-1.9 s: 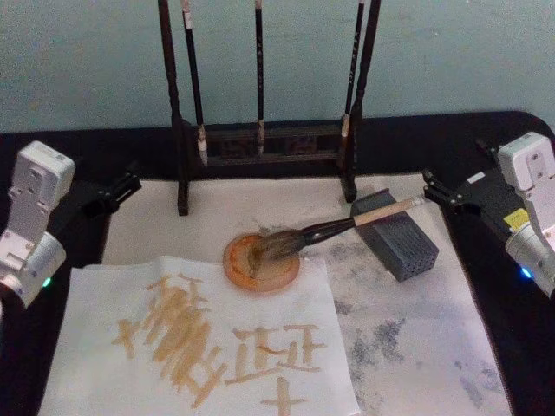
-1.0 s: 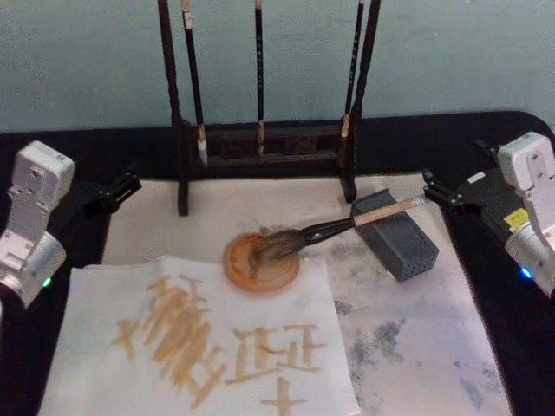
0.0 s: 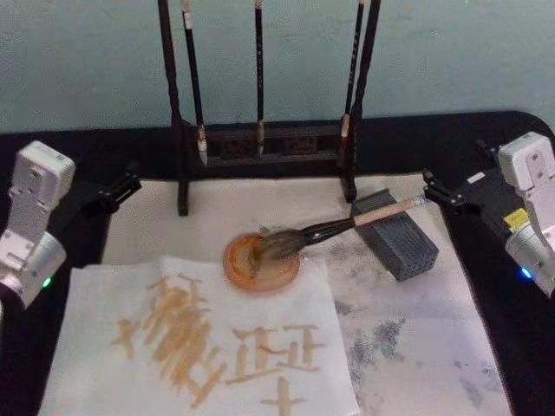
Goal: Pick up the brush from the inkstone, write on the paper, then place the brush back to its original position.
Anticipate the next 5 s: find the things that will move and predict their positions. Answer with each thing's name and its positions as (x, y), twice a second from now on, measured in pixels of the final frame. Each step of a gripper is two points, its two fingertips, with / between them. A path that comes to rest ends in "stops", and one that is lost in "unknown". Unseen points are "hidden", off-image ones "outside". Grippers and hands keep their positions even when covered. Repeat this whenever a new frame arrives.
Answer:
robot's right gripper: (427, 176)/(477, 148) (426, 178)/(476, 150) (424, 189)/(474, 160) (420, 207)/(467, 184) (422, 212)/(460, 203) (432, 207)/(463, 211) (433, 204)/(456, 217) (433, 196)/(451, 213) (431, 195)/(446, 216) (423, 196)/(437, 217) (416, 192)/(429, 213)

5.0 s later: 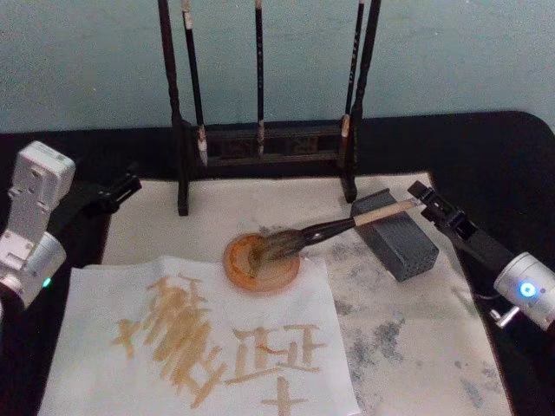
large calligraphy brush: (333, 228) (333, 228) (333, 228) (333, 228) (333, 228) (332, 228) (331, 228) (338, 225) (340, 224) (317, 234) (294, 245)
robot's right gripper: (416, 191)/(429, 213) (411, 191)/(424, 212) (408, 188)/(422, 208) (408, 188)/(422, 208) (409, 189)/(422, 207) (411, 193)/(418, 203) (414, 197)/(417, 201) (415, 197)/(418, 201) (432, 183)/(434, 187) (422, 169)/(426, 170) (377, 172)/(382, 170)

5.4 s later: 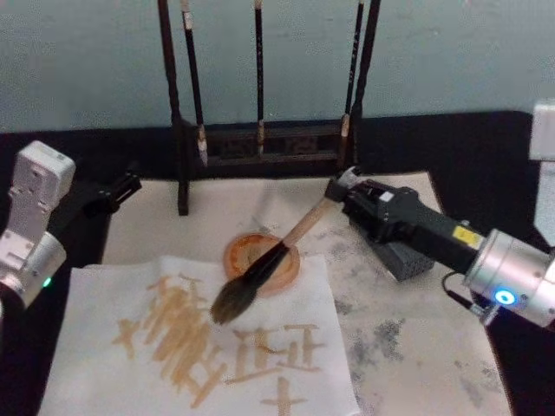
large calligraphy brush: (277, 252) (245, 270) (238, 276) (253, 275) (292, 267) (336, 251) (313, 238) (291, 263) (292, 275) (326, 265) (349, 245)
robot's right gripper: (333, 188)/(339, 184) (293, 201)/(299, 196) (279, 213)/(285, 207) (301, 211)/(307, 206) (346, 205)/(352, 201) (396, 195)/(401, 192) (380, 179)/(386, 174) (334, 205)/(339, 201) (349, 216)/(354, 212) (386, 210)/(391, 207) (415, 190)/(421, 186)

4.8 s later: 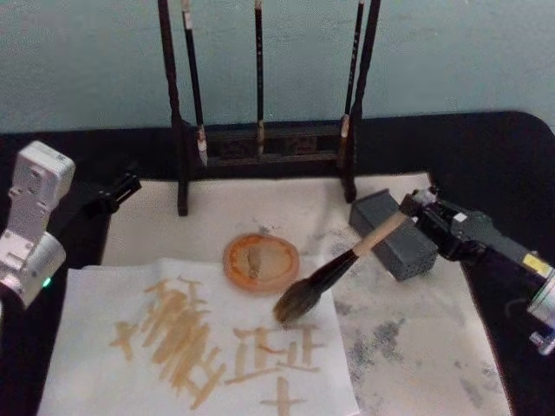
large calligraphy brush: (347, 259) (316, 248) (277, 274) (284, 285) (315, 277) (328, 265) (314, 251) (293, 244) (293, 233) (307, 220) (321, 207)
robot's right gripper: (409, 204)/(414, 201) (389, 178)/(394, 174) (325, 215)/(331, 210) (333, 229)/(339, 225) (374, 222)/(380, 218) (401, 207)/(406, 204) (374, 197)/(379, 193) (343, 200)/(349, 196) (360, 159)/(365, 157) (386, 139)/(390, 140) (396, 148)/(400, 150)

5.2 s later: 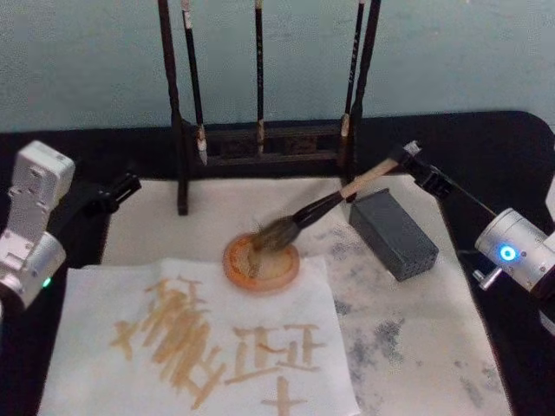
large calligraphy brush: (327, 202) (332, 207) (340, 211) (342, 211) (340, 204) (338, 196) (333, 186) (330, 190) (330, 206) (335, 214) (337, 216)
robot's right gripper: (398, 155)/(402, 157) (403, 165)/(407, 168) (411, 173)/(416, 176) (413, 173)/(419, 176) (413, 160)/(418, 163) (406, 156)/(411, 158) (406, 142)/(410, 143) (403, 144)/(408, 145) (401, 161)/(406, 162) (405, 170)/(410, 172) (407, 174)/(412, 177)

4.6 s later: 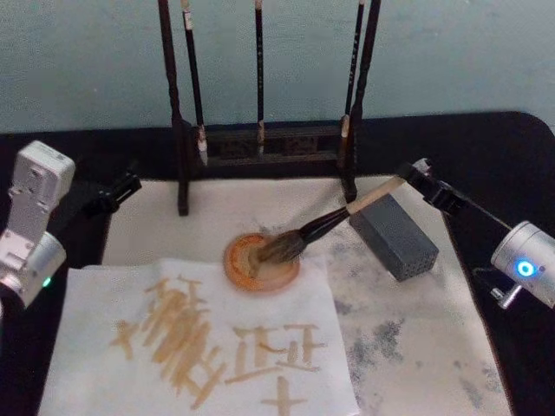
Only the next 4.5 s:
large calligraphy brush: (336, 216) (337, 217) (340, 217) (343, 220) (345, 227) (346, 237) stops
robot's right gripper: (406, 172)/(411, 174) (407, 174)/(412, 177) (402, 171)/(416, 177) (395, 180)/(427, 185) (403, 188)/(440, 188) (413, 200)/(452, 197) (425, 197)/(464, 193) (428, 199)/(472, 186) (408, 223)/(456, 191) (385, 244)/(433, 203)

